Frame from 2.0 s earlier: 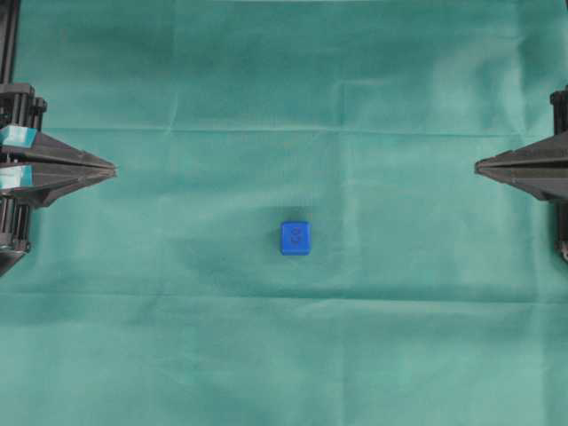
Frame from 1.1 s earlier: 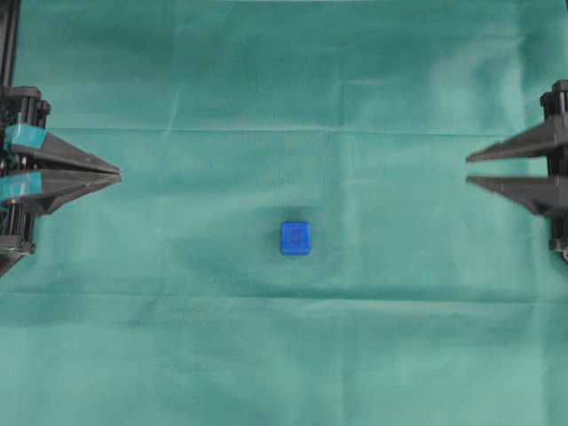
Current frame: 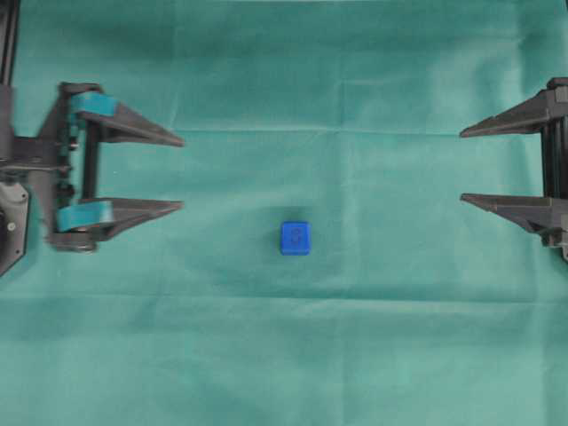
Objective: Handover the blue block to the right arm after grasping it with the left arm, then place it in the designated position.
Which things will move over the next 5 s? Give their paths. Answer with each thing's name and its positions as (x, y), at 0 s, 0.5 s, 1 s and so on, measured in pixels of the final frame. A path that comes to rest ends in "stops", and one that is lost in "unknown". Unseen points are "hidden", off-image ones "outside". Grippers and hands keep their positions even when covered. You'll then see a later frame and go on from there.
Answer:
robot's left gripper: (165, 174) (260, 173) (269, 177) (272, 188) (275, 190) (275, 190) (275, 190) (276, 190) (287, 203) (294, 218) (294, 228)

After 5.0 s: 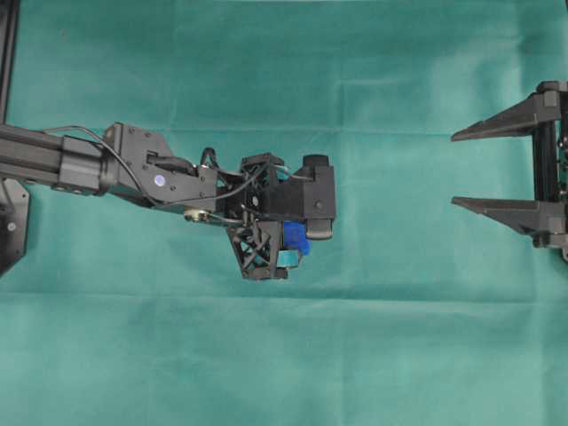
blue block: (295, 238) (295, 237) (294, 234) (293, 233) (290, 217) (288, 192) (286, 189) (286, 187) (286, 187) (284, 183) (280, 178)
robot's left gripper: (294, 228) (294, 232) (293, 232) (290, 231) (288, 211) (284, 189) (282, 185) (282, 185) (282, 184) (280, 182) (270, 178)

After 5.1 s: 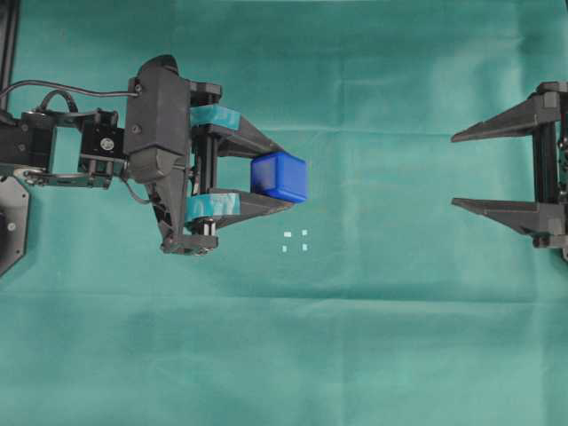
robot's right gripper: (478, 171) (478, 172) (478, 171) (480, 171) (480, 177) (481, 176) (481, 176) (481, 176) (458, 180) (371, 179) (291, 186)

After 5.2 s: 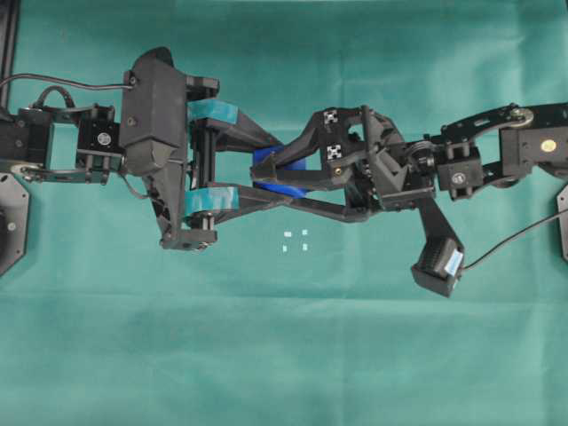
blue block: (280, 171) (280, 166) (280, 166) (280, 166) (280, 165) (303, 163) (320, 159) (328, 158) (334, 163) stops
robot's left gripper: (270, 172) (270, 170) (270, 169) (270, 172) (269, 178) (259, 173) (232, 172) stops
robot's right gripper: (285, 185) (286, 180) (287, 178) (287, 178) (287, 177) (301, 176) (329, 173) (331, 164) (340, 170) stops

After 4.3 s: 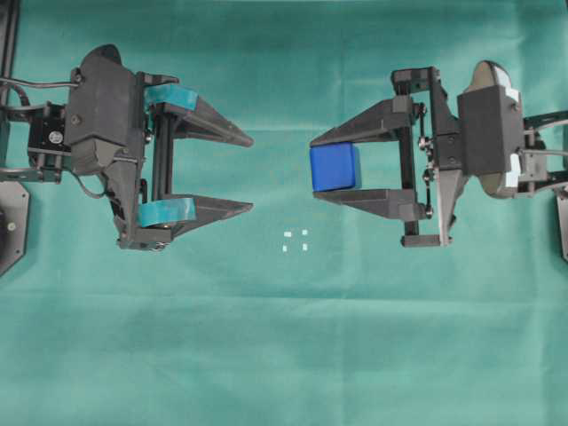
blue block: (335, 167) (336, 166) (336, 166) (337, 165) (338, 164) (341, 162) (354, 163) (347, 175) (317, 206) (294, 225) (284, 227)
robot's right gripper: (341, 171) (341, 169) (341, 170) (341, 169) (342, 169) (346, 165) (358, 164) (350, 172) (313, 211) (289, 225) (280, 230)

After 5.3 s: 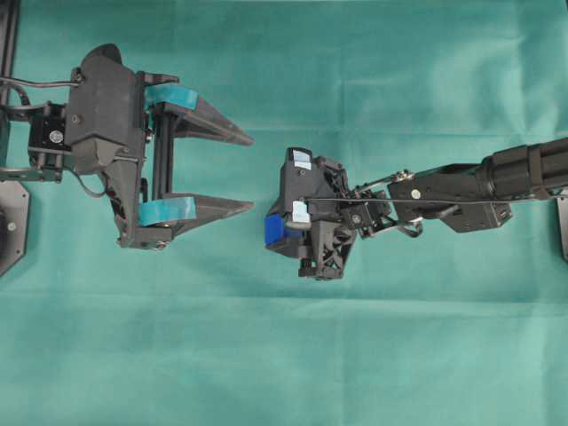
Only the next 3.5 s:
blue block: (283, 228) (296, 225) (308, 223) stops
robot's right gripper: (279, 230) (279, 231) (279, 232) (280, 220) (302, 178) (332, 149) (337, 148) (369, 147)

